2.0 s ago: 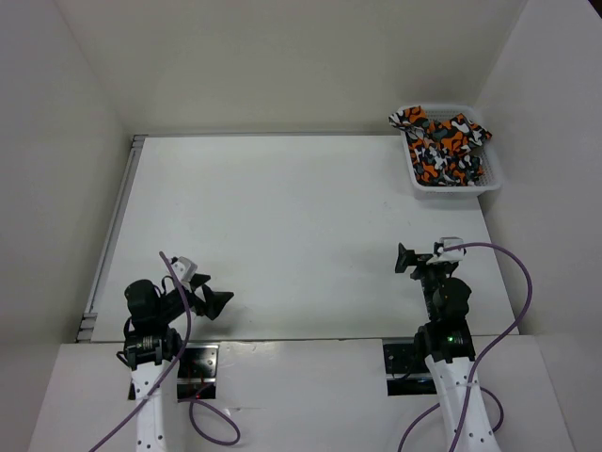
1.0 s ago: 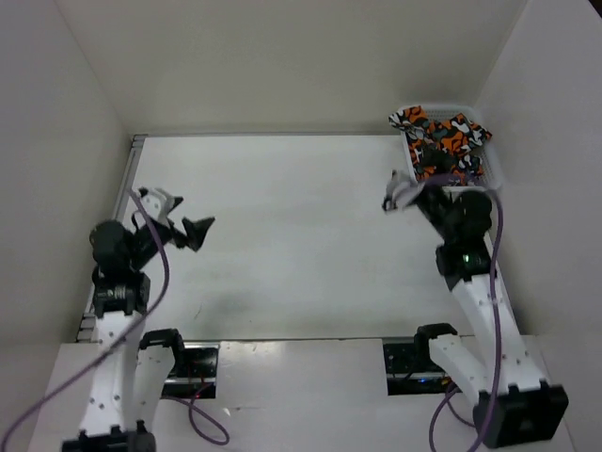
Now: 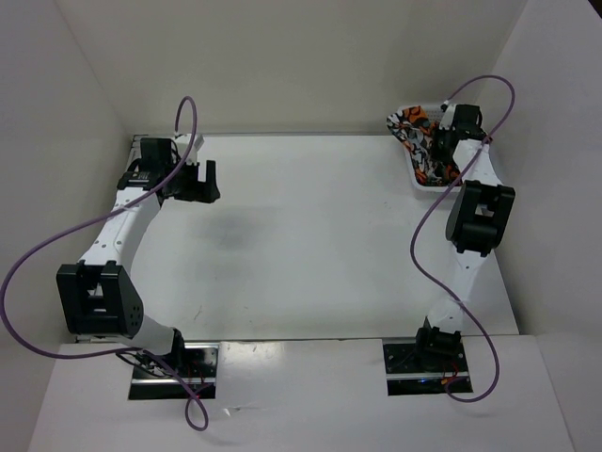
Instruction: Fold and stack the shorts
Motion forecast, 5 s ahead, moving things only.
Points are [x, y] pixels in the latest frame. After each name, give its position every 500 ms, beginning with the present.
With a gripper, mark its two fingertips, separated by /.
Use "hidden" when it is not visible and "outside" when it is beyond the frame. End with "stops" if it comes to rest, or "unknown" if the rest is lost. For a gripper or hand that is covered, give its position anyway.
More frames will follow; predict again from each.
orange camouflage shorts: [440, 148] [401, 45] [286, 148] [282, 190] [277, 207] [264, 220] [262, 219] [263, 219] [299, 245] [304, 250] [301, 251]
robot's left gripper: [191, 191]/[219, 194] [180, 173]/[210, 177] [134, 163]/[171, 164] [157, 194]/[189, 196] [156, 212]/[188, 213] [168, 232]/[198, 232] [188, 243]/[215, 243] [217, 252]/[217, 252] [199, 239]/[222, 242] [194, 248]/[221, 252] [177, 262]/[206, 265]
robot's right gripper: [431, 156]/[431, 156] [383, 3]/[383, 3] [268, 161]/[292, 140] [278, 166]/[304, 149] [256, 213]/[256, 213] [226, 254]/[232, 227] [272, 181]/[291, 163] [294, 226]/[303, 215] [331, 271]/[337, 244] [237, 157]/[258, 140] [224, 177]/[247, 164]

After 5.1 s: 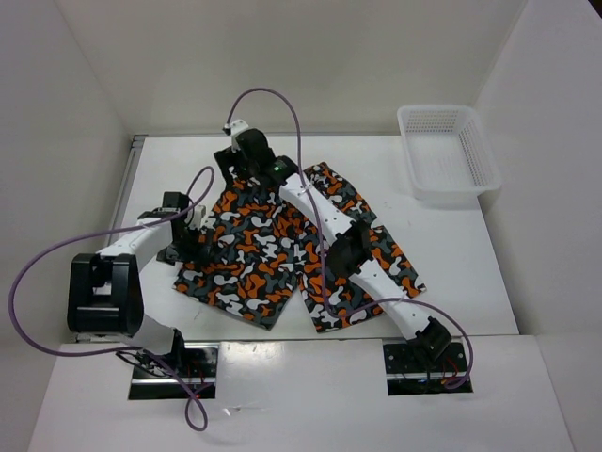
orange camouflage shorts: [301, 251] [301, 252] [290, 217] [273, 175] [279, 215] [279, 211] [284, 159] [281, 153] [282, 230] [284, 244] [284, 244]
robot's left gripper: [176, 264]/[205, 267] [192, 268]/[200, 269] [189, 217]/[189, 217] [215, 158]/[215, 158] [208, 173]/[208, 173] [210, 175]/[210, 175] [207, 88]/[207, 88] [204, 106]/[204, 106] [202, 242]/[215, 247] [191, 265]/[208, 273] [175, 278]/[195, 282]
robot's right gripper: [224, 176]/[248, 163] [250, 195]/[250, 195] [260, 162]/[260, 162] [306, 119]/[306, 119] [317, 192]/[317, 192] [326, 182]/[326, 182] [339, 108]/[339, 108] [325, 138]/[325, 138] [342, 259]/[354, 232] [320, 240]/[335, 222] [315, 230]/[329, 221]

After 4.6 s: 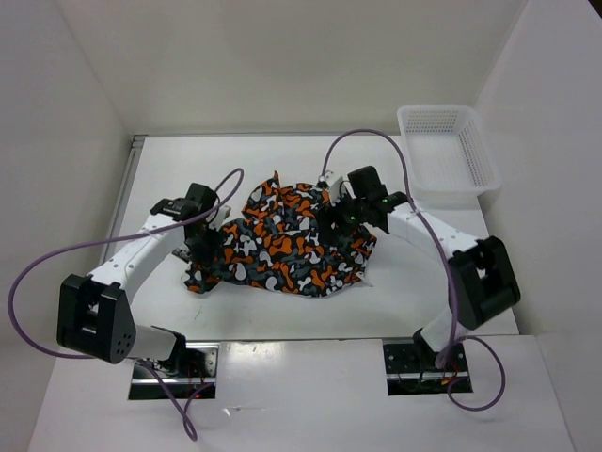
orange camouflage shorts: [284, 244] [284, 244] [285, 245] [270, 183] [254, 125] [267, 206] [269, 197] [274, 190] stops
robot's left gripper: [189, 261]/[207, 268] [174, 281]/[194, 284] [193, 288]/[194, 288] [175, 180]/[175, 180] [161, 156]/[161, 156] [181, 258]/[181, 258] [187, 217]/[187, 217] [215, 146]/[215, 146] [212, 130]/[225, 133] [173, 158]/[196, 161] [193, 201]/[215, 204]
robot's right gripper: [319, 239]/[335, 223] [314, 231]/[328, 221] [320, 245]/[322, 243] [313, 127]/[313, 127] [317, 90]/[317, 90] [336, 256]/[336, 256] [338, 239]/[338, 239] [347, 193]/[347, 193] [350, 179]/[359, 175] [354, 174]/[376, 171] [340, 233]/[359, 228]

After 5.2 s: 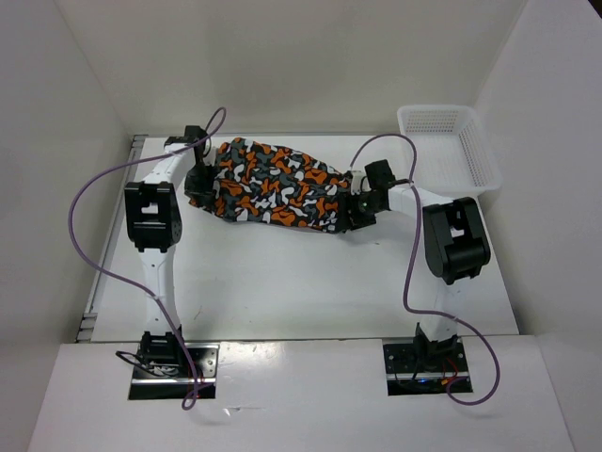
orange camouflage shorts: [276, 188] [277, 198] [281, 210] [281, 211] [277, 228] [276, 236] [276, 236] [276, 236] [276, 236] [275, 228] [270, 226]
robot's left gripper: [199, 202]/[208, 203] [188, 223]/[188, 223] [175, 244]/[190, 246] [197, 206]/[215, 208] [209, 237]/[209, 237] [183, 255]/[201, 258] [212, 201]/[229, 203] [215, 189]/[233, 190] [224, 205]/[233, 206] [219, 187]/[219, 187] [207, 189]/[207, 189]
robot's right gripper: [336, 231]/[350, 228] [355, 228]/[355, 228] [355, 268]/[368, 255] [370, 258]/[385, 244] [378, 227]/[393, 220] [370, 196]/[386, 192] [361, 198]/[375, 195] [357, 210]/[370, 205] [358, 216]/[366, 212] [361, 196]/[361, 196] [349, 187]/[349, 187]

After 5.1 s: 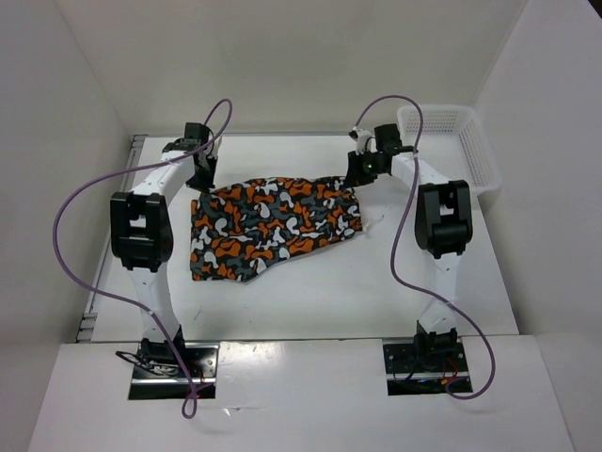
orange camouflage shorts: [269, 226] [267, 224] [267, 224] [269, 224] [278, 224] [311, 221] [335, 221] [325, 227] [312, 231] [308, 228] [306, 227]
robot's left gripper: [205, 191]/[205, 191] [182, 177]/[188, 178] [194, 181]/[206, 183] [249, 196]/[261, 202] [247, 202]/[258, 207] [266, 191]/[280, 199] [270, 205]/[286, 214] [283, 212]/[283, 212] [280, 209]/[280, 209] [246, 201]/[259, 205] [232, 184]/[251, 188]
robot's right gripper: [345, 185]/[347, 185] [351, 183]/[370, 181] [350, 210]/[368, 206] [344, 223]/[352, 222] [358, 219]/[358, 219] [398, 196]/[398, 196] [382, 177]/[382, 177] [341, 185]/[341, 185] [303, 214]/[303, 214] [286, 223]/[290, 212] [269, 227]/[275, 210]

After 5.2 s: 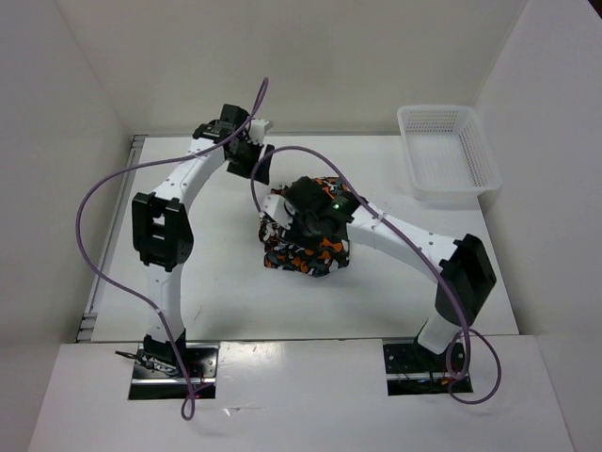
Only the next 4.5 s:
robot's left gripper: [249, 177]/[268, 183] [269, 200]/[282, 204] [264, 201]/[280, 206] [253, 218]/[264, 221] [252, 226]/[266, 227] [262, 227]/[262, 227] [261, 207]/[261, 207] [256, 202]/[272, 203] [262, 209]/[280, 211] [270, 211]/[272, 211]
robot's right gripper: [303, 244]/[308, 228] [305, 250]/[307, 240] [309, 263]/[310, 250] [309, 253]/[309, 252] [310, 252]/[310, 251] [311, 253]/[311, 253] [312, 259]/[312, 259] [295, 252]/[297, 232] [342, 210]/[354, 201] [344, 215]/[354, 207]

